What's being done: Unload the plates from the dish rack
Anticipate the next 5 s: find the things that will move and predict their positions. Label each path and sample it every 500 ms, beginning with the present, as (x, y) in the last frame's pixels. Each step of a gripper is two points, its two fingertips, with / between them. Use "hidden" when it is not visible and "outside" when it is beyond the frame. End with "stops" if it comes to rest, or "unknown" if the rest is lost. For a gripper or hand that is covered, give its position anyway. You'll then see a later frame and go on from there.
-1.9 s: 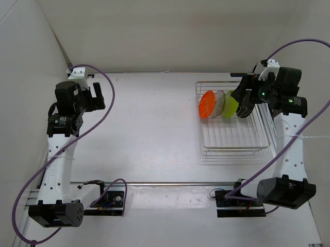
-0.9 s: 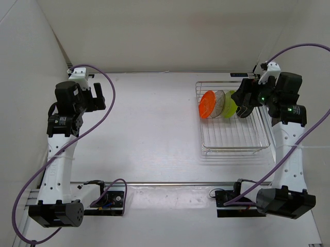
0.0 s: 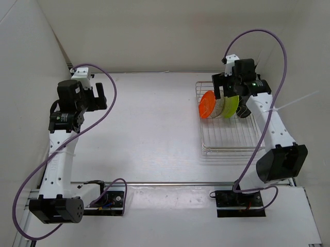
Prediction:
orange plate: (207, 104) (207, 104) (207, 104) (207, 104) (208, 105) (209, 104) (213, 93) (217, 81) (196, 100) (195, 104) (196, 104)
robot's left gripper: (87, 100)/(105, 99) (94, 94)/(111, 94) (90, 95)/(109, 95) (89, 98)/(108, 98) (89, 98)/(108, 98) (88, 98)/(107, 98) (88, 95)/(107, 95) (118, 78)/(134, 82) (173, 90)/(184, 99) (178, 91)/(186, 98) (184, 97)/(184, 97)
robot's right gripper: (215, 93)/(233, 89) (208, 96)/(223, 92) (210, 101)/(219, 98) (212, 102)/(216, 101) (215, 98)/(215, 98) (216, 96)/(216, 96) (222, 83)/(222, 83) (229, 74)/(229, 74) (207, 92)/(207, 91) (206, 95)/(206, 95) (207, 95)/(207, 95)

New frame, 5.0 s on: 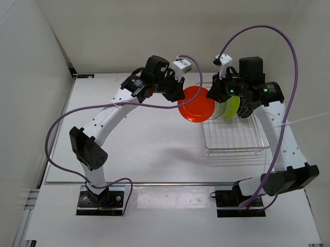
orange plate: (196, 104) (197, 104) (183, 105) (176, 112) (174, 118) stops
robot's left gripper: (183, 96)/(184, 97) (184, 97)/(184, 97) (170, 98)/(170, 99) (163, 111)/(164, 111) (164, 115)/(164, 115) (161, 116)/(165, 116) (153, 111)/(164, 113) (128, 90)/(144, 95) (115, 94)/(132, 99) (111, 93)/(129, 97) (111, 94)/(129, 98)
robot's right gripper: (206, 95)/(206, 95) (199, 100)/(213, 91) (210, 95)/(227, 89) (212, 98)/(230, 92) (213, 99)/(230, 93) (212, 102)/(229, 96) (215, 104)/(233, 99) (219, 103)/(230, 99) (220, 98)/(228, 95) (225, 98)/(226, 97) (227, 96)/(227, 96)

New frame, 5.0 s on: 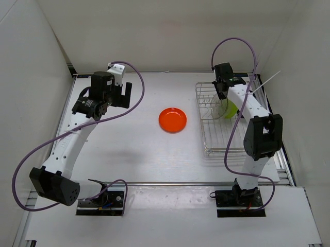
smoky grey glass plate: (220, 105) (226, 94) (219, 93) (208, 98) (200, 104) (200, 104) (165, 103) (142, 107) (134, 116) (133, 115) (134, 118)
robot's left gripper: (110, 94)/(128, 99) (111, 93)/(129, 97) (140, 77)/(154, 81) (176, 89)/(185, 96) (186, 96)/(193, 102) (188, 97)/(188, 97) (166, 103)/(166, 103) (126, 118)/(126, 118) (123, 121)/(123, 121) (122, 121)/(122, 121) (124, 124)/(124, 124)
robot's right gripper: (227, 96)/(227, 96) (236, 84)/(236, 84) (242, 74)/(242, 74) (218, 89)/(218, 89) (211, 91)/(211, 91) (211, 92)/(211, 92) (206, 98)/(221, 90) (211, 98)/(228, 90) (213, 103)/(229, 95) stops

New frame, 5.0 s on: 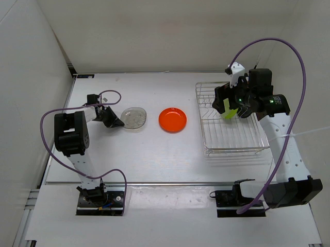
clear glass plate: (225, 105) (225, 105) (225, 105) (225, 105) (225, 105) (225, 104) (226, 99) (222, 93) (211, 96) (206, 97) (192, 99)
robot's left gripper: (124, 124)/(124, 124) (120, 126)/(127, 119) (101, 104)/(114, 99) (102, 95)/(119, 94) (102, 97)/(119, 97) (101, 98)/(118, 98) (101, 98)/(119, 98) (136, 78)/(151, 83) (178, 83)/(191, 89) (188, 90)/(191, 91) (185, 93)/(185, 93)
robot's right gripper: (213, 105)/(230, 96) (213, 105)/(229, 96) (222, 104)/(239, 98) (228, 102)/(238, 98) (230, 99)/(234, 97) (231, 97)/(231, 97) (237, 91)/(237, 91) (248, 76)/(248, 76) (218, 90)/(218, 90) (215, 90)/(215, 90) (206, 98)/(218, 92)

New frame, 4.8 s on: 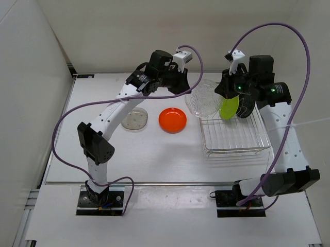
clear glass plate: (204, 98) (175, 99) (146, 100) (134, 105) (132, 111) (133, 113) (134, 116) stops
robot's left gripper: (190, 91)/(190, 91) (158, 96)/(158, 96) (132, 88)/(132, 88) (126, 97)/(126, 97) (126, 102)/(126, 102) (128, 105)/(128, 105) (129, 103)/(130, 104) (128, 100)/(131, 106) (111, 77)/(126, 85) (97, 81)/(114, 83) (97, 87)/(115, 89)
robot's right gripper: (215, 90)/(215, 90) (208, 103)/(223, 94) (217, 110)/(234, 102) (218, 111)/(235, 103) (218, 112)/(235, 104) (219, 113)/(235, 106) (219, 113)/(235, 106) (219, 114)/(235, 107) (224, 111)/(242, 107) (234, 96)/(247, 93) (237, 100)/(241, 98)

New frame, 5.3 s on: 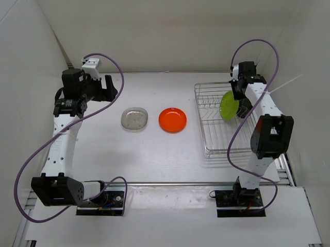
green plate: (229, 105) (231, 103) (233, 102) (237, 100) (232, 98) (211, 95) (206, 97) (200, 99) (186, 104) (171, 109) (172, 112)
robot's left gripper: (100, 89)/(117, 91) (101, 90)/(118, 93) (102, 90)/(118, 93) (103, 91)/(119, 93) (109, 90)/(125, 93) (168, 87)/(176, 96) (186, 96)/(192, 105) (190, 93)/(190, 94) (180, 101)/(180, 101) (161, 105)/(162, 105) (163, 108)/(164, 108)
robot's right gripper: (239, 98)/(239, 98) (242, 98)/(242, 98) (243, 101)/(243, 101) (247, 101)/(247, 101) (255, 95)/(255, 95) (228, 93)/(228, 93) (221, 94)/(221, 94) (219, 95)/(219, 95) (217, 96)/(234, 93) (221, 96)/(239, 93) (221, 97)/(239, 94)

